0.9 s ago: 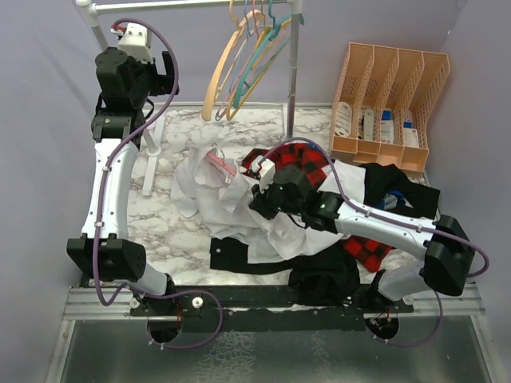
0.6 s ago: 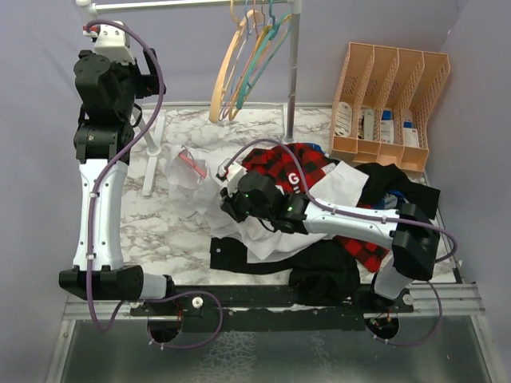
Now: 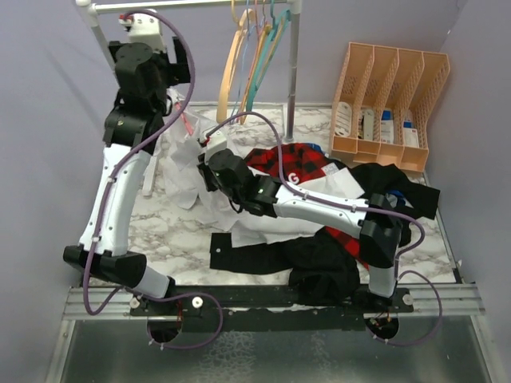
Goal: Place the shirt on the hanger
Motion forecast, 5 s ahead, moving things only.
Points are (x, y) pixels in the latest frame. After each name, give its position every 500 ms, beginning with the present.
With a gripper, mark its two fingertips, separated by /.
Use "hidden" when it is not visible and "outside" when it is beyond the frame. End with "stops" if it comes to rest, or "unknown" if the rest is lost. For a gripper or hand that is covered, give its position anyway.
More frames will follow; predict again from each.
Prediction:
white shirt: (228, 188) (196, 156) (209, 145) (212, 138) (217, 132) (221, 129) (224, 128) (224, 128) (222, 130) stops
pink hanger: (188, 130) (162, 92) (189, 66) (190, 55) (200, 46) (211, 42) (215, 42) (207, 41) (200, 43) (195, 44) (194, 44)
robot's left gripper: (138, 60)/(177, 56) outside outside outside/(46, 12) (13, 49)/(61, 24) (18, 49)/(66, 25) (24, 48)/(73, 27) (30, 48)/(79, 28) (36, 51)/(86, 33) (34, 58)/(86, 46) (117, 74)/(159, 71)
robot's right gripper: (200, 170)/(202, 169) (174, 136)/(176, 135) (200, 109)/(202, 108) (206, 98)/(208, 97) (210, 86)/(212, 85) (226, 76)/(227, 75) (220, 80)/(222, 79) (208, 86)/(210, 85) (183, 96)/(202, 86) (182, 109)/(206, 90) (241, 103)/(273, 89)

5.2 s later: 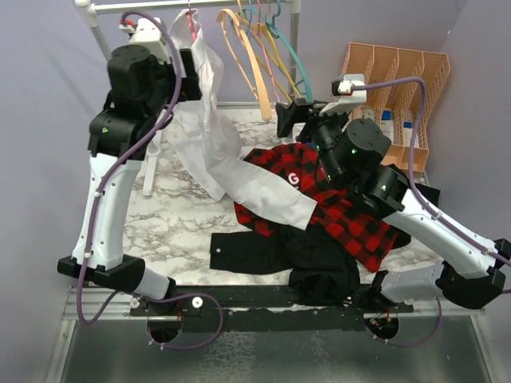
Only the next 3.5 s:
white shirt: (219, 133) (219, 134) (219, 134) (215, 133) (191, 131) (170, 133) stops
pink hanger: (195, 44) (195, 44) (194, 43) (183, 41) (141, 42) (123, 43) (120, 44) (123, 48)
robot's left gripper: (159, 78)/(197, 76) (191, 81)/(227, 83) (200, 83)/(214, 83) (182, 76)/(185, 76) (141, 77)/(144, 77) (121, 79)/(124, 79) (111, 81)/(122, 78) (98, 83)/(135, 76)
robot's right gripper: (277, 103)/(311, 100) (302, 126)/(337, 127) (303, 130)/(338, 131) (301, 134)/(338, 134) (297, 135)/(334, 135) (294, 136)/(331, 135) stops

